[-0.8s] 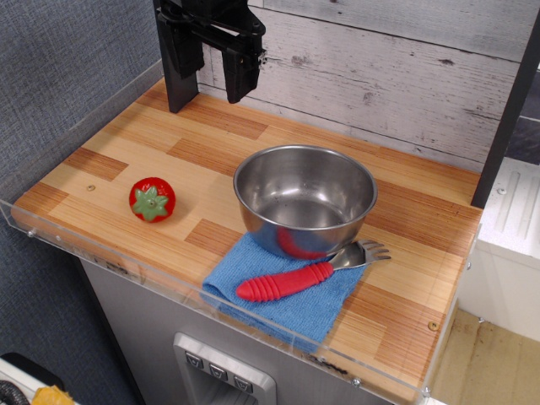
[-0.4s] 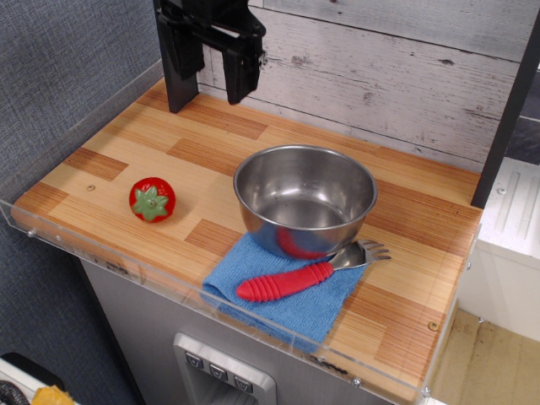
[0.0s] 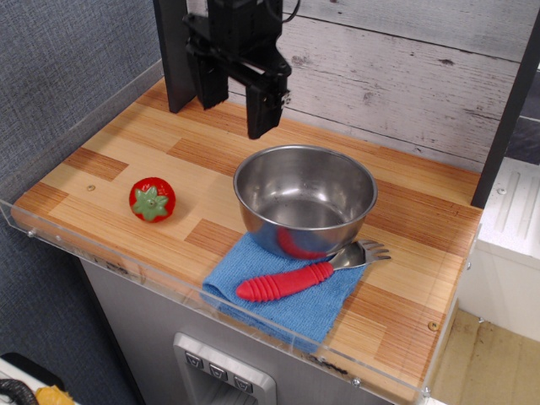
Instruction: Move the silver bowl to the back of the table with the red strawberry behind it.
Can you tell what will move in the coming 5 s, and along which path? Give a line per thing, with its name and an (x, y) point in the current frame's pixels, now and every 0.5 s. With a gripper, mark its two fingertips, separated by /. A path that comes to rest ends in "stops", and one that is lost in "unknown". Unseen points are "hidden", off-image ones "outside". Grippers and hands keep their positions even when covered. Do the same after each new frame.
silver bowl: (305, 201) (305, 201) (304, 201) (304, 203) (304, 205) (310, 218) (316, 223) (335, 208) (358, 150) (318, 95) (267, 87)
red-handled fork: (312, 273) (312, 273) (312, 273) (312, 274) (312, 274) (301, 290) (298, 297) stops
black robot gripper: (212, 105)/(260, 135) (213, 126)/(261, 156) (215, 148)/(260, 176) (218, 171)/(255, 193) (221, 194)/(249, 210) (239, 188)/(254, 202) (248, 185)/(260, 199) (271, 157)/(283, 172) (291, 98)/(303, 113) (252, 51)/(265, 65) (207, 48)/(220, 61)

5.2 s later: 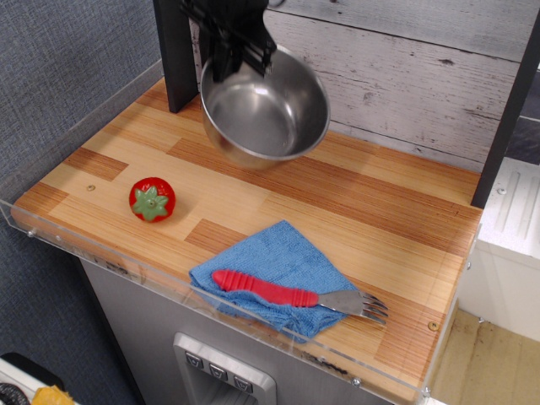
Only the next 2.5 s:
silver bowl: (264, 107) (266, 131) (256, 146) stops
black robot gripper: (208, 68)/(220, 80) (210, 98)/(222, 110) (196, 121)/(216, 134) (194, 109)/(235, 138) (209, 78)/(252, 105) (214, 34)/(259, 62)

